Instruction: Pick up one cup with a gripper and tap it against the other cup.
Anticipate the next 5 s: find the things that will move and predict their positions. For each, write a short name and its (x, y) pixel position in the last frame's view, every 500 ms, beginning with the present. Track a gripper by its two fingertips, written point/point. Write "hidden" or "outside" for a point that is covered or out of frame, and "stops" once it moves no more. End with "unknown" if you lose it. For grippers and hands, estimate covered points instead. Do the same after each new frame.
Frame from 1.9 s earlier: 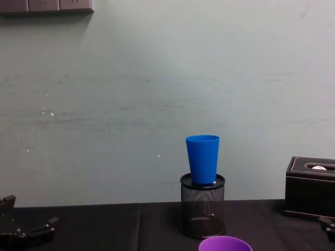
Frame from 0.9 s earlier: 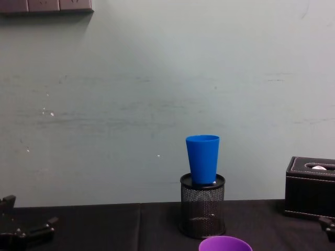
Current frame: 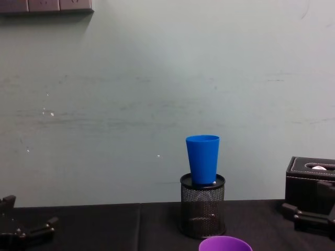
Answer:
purple plastic cup: (225, 247) (225, 247) (225, 247) (225, 247) (222, 246) (220, 246) (219, 246) (218, 246) (219, 244) (223, 229) (224, 197)
right gripper: (285, 210)/(320, 188) (298, 250)/(304, 233) (279, 250)/(286, 244) (245, 250)/(256, 245) (226, 250)/(239, 246) (216, 250)/(228, 247) (215, 250)/(228, 247) (214, 250)/(226, 248) (215, 250)/(228, 245) (218, 228)/(231, 214) (217, 188)/(232, 173)

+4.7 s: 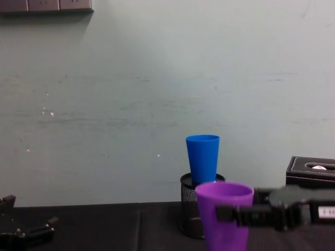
purple plastic cup: (225, 220) (223, 183) (222, 178) (222, 178) (222, 178) (222, 178) (222, 178) (221, 174) (220, 167) (218, 161) (214, 158)
right gripper: (219, 213)/(232, 196) (216, 171)/(231, 158) (215, 166)/(230, 153) (215, 166)/(230, 153) (215, 166)/(230, 153) (215, 166)/(230, 153) (215, 166)/(230, 153) (214, 163)/(228, 151) (211, 156)/(225, 147) (208, 150)/(222, 143) (203, 147)/(216, 141)

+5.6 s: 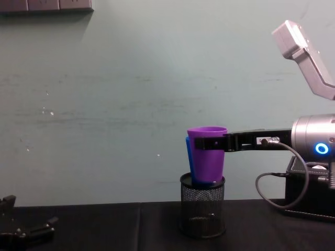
purple plastic cup: (208, 154) (207, 149) (206, 145) (206, 146) (206, 146) (206, 146) (206, 146) (207, 148) (208, 153) (210, 161) (213, 169)
right gripper: (197, 143)/(209, 139) (196, 139)/(208, 135) (195, 136)/(207, 131) (196, 136)/(208, 132) (196, 137)/(208, 133) (196, 137)/(208, 133) (196, 137)/(208, 133) (197, 139)/(209, 134) (198, 143)/(211, 137) (201, 150)/(215, 143) (205, 158)/(219, 149)

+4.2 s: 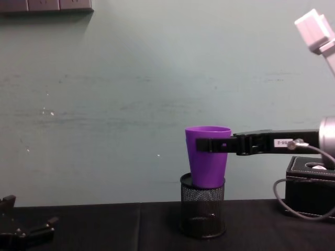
purple plastic cup: (208, 156) (211, 164) (214, 173) (215, 176) (215, 176) (215, 175) (215, 175) (216, 182) (219, 216) (220, 225) (221, 235)
right gripper: (199, 145)/(213, 139) (203, 153)/(217, 145) (206, 162)/(221, 151) (208, 165)/(223, 153) (208, 164)/(223, 153) (208, 164)/(223, 153) (208, 164)/(223, 153) (208, 172)/(223, 159) (212, 213)/(226, 193) (213, 226)/(227, 210) (215, 238)/(228, 227)

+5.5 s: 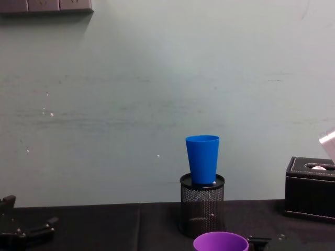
right gripper: (216, 250)/(230, 244) (216, 250)/(230, 244) (216, 250)/(230, 244) (216, 250)/(230, 243) (216, 250)/(233, 237) (220, 249)/(237, 224) (244, 184)/(274, 169) (264, 218)/(300, 199) (263, 219)/(299, 200) stops

